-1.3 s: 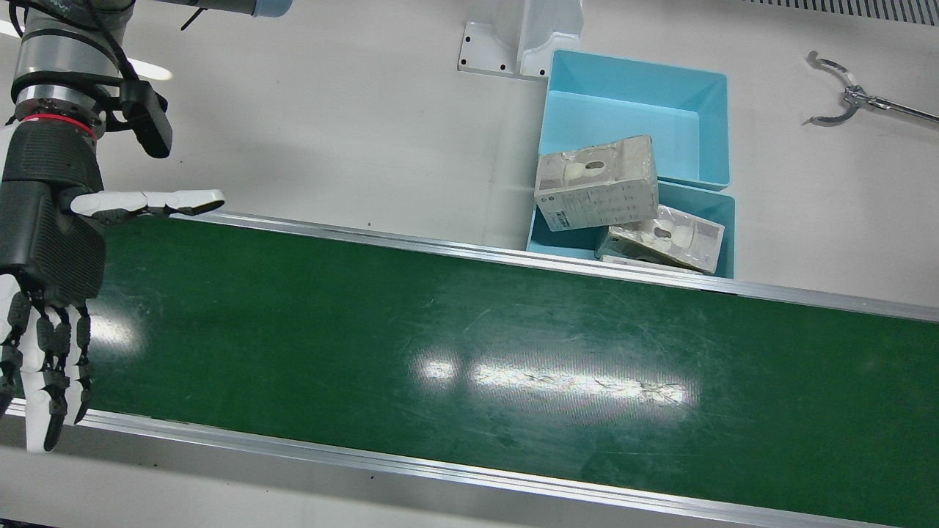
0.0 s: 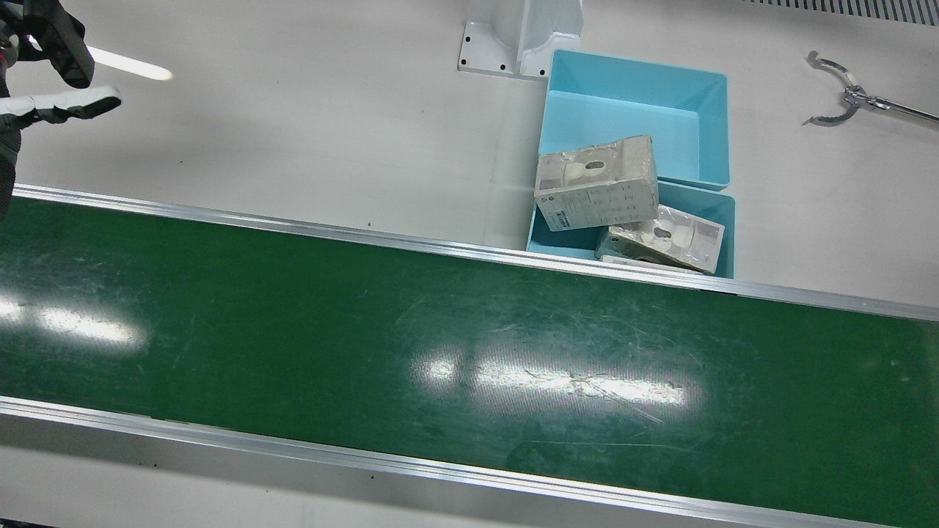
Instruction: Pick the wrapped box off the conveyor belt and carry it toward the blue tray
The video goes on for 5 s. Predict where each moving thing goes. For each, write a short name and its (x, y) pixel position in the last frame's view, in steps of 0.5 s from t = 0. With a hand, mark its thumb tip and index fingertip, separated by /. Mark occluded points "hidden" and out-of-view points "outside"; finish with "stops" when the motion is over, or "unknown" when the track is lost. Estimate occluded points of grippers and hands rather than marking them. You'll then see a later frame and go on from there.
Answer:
plastic-wrapped white box: hidden hidden hidden hidden hidden hidden (927, 436) (916, 432) (905, 427) (892, 422) (877, 414)
five-fingered robot hand: (119, 98)/(0, 301) (106, 74)/(0, 264) (93, 49)/(0, 228) (83, 32)/(0, 201) (85, 45)/(0, 215) (87, 58)/(0, 230) (89, 69)/(0, 242) stops

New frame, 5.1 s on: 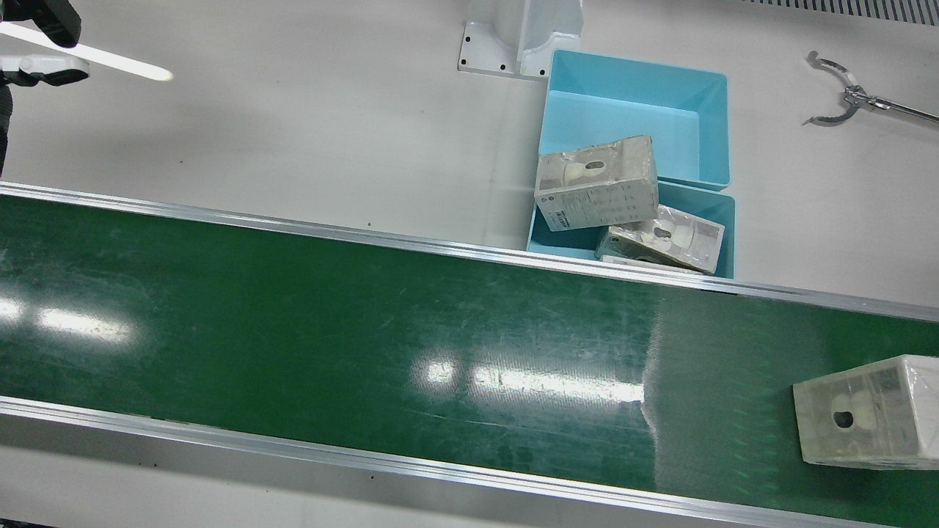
plastic-wrapped white box: (873, 412) (854, 408) (835, 404) (813, 400) (782, 395) (752, 391) (721, 386) (691, 382) (661, 378) (629, 374) (597, 369)
five-fingered robot hand: (88, 69)/(0, 245) (102, 76)/(5, 275) (115, 83)/(10, 305) (127, 90)/(14, 328) (133, 92)/(8, 317) (138, 94)/(2, 306) (141, 102)/(0, 308) (142, 114)/(0, 322) (143, 126)/(0, 336) (137, 146)/(0, 366) (147, 164)/(13, 385)

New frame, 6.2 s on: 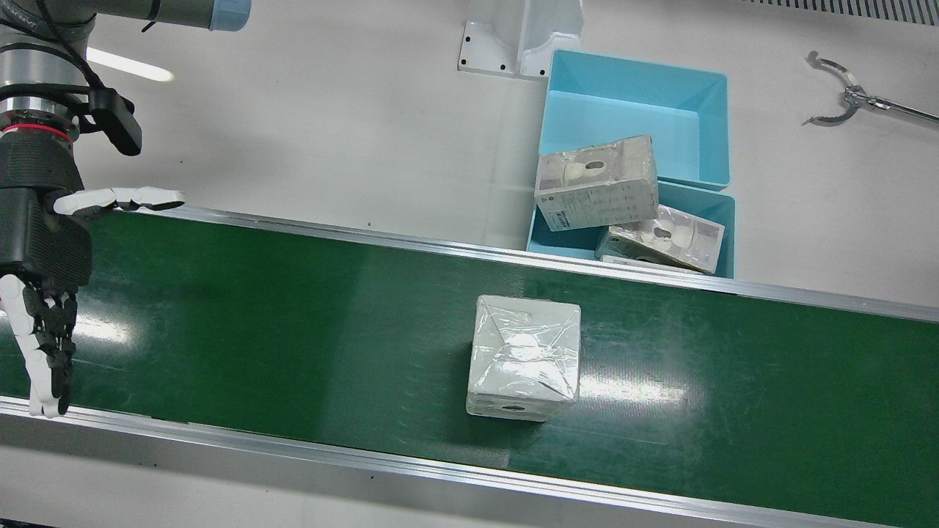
plastic-wrapped white box: (524, 358) (493, 354) (463, 349) (429, 345) (391, 340) (358, 336) (332, 332) (307, 328) (284, 325) (256, 321) (224, 314)
five-fingered robot hand: (183, 199)/(53, 414) (191, 206)/(66, 415) (199, 213)/(78, 417) (207, 217)/(90, 420) (215, 221)/(100, 422) (224, 225)/(113, 426) (236, 231)/(129, 432) (248, 236)/(145, 437) (260, 238)/(159, 435) (268, 239)/(178, 427) (272, 240)/(205, 417)

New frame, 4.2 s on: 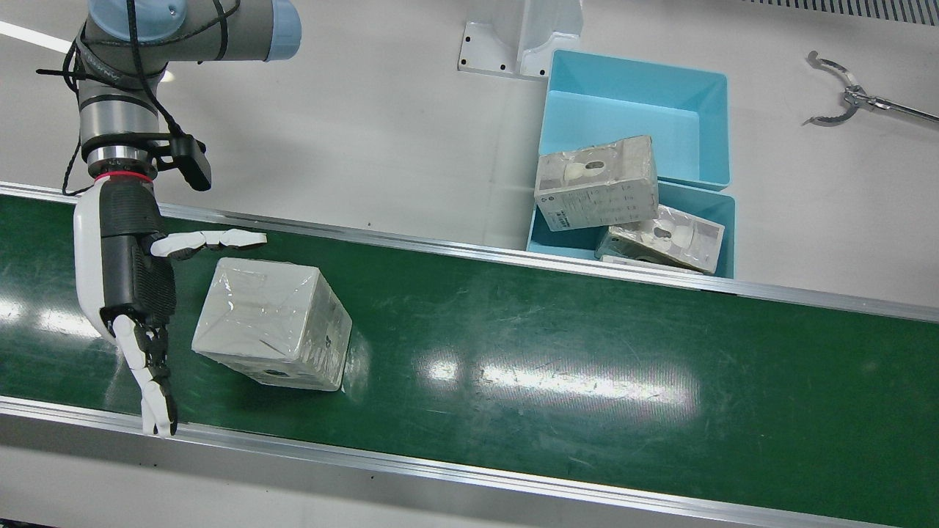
plastic-wrapped white box: (273, 324) (241, 318) (223, 301) (226, 268) (352, 177) (481, 85) (571, 23) (590, 19) (608, 14) (624, 16) (638, 44)
five-fingered robot hand: (266, 238)/(164, 433) (270, 239)/(191, 423) (272, 229)/(213, 390) (270, 199)/(228, 323) (393, 126)/(362, 224) (520, 51)/(500, 125) (604, 3)/(597, 55) (613, 1)/(620, 42) (621, 0)/(644, 29) (628, 0)/(656, 47) (610, 0)/(638, 61)

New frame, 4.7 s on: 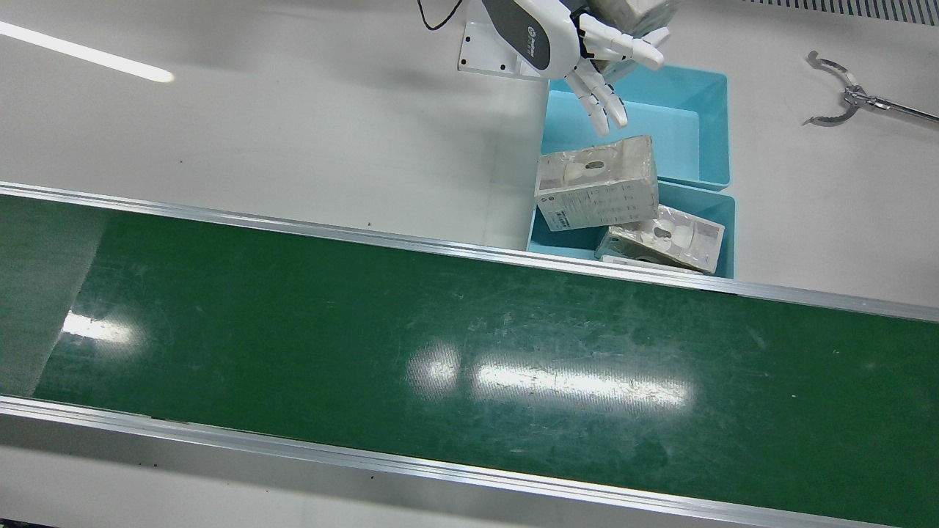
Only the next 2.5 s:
plastic-wrapped white box: (631, 18) (645, 69) (659, 121) (665, 142) stops
five-fingered robot hand: (631, 0)/(660, 62) (591, 0)/(617, 60) (552, 0)/(574, 58) (443, 5)/(394, 134) (289, 18)/(139, 239) (158, 50)/(6, 214)

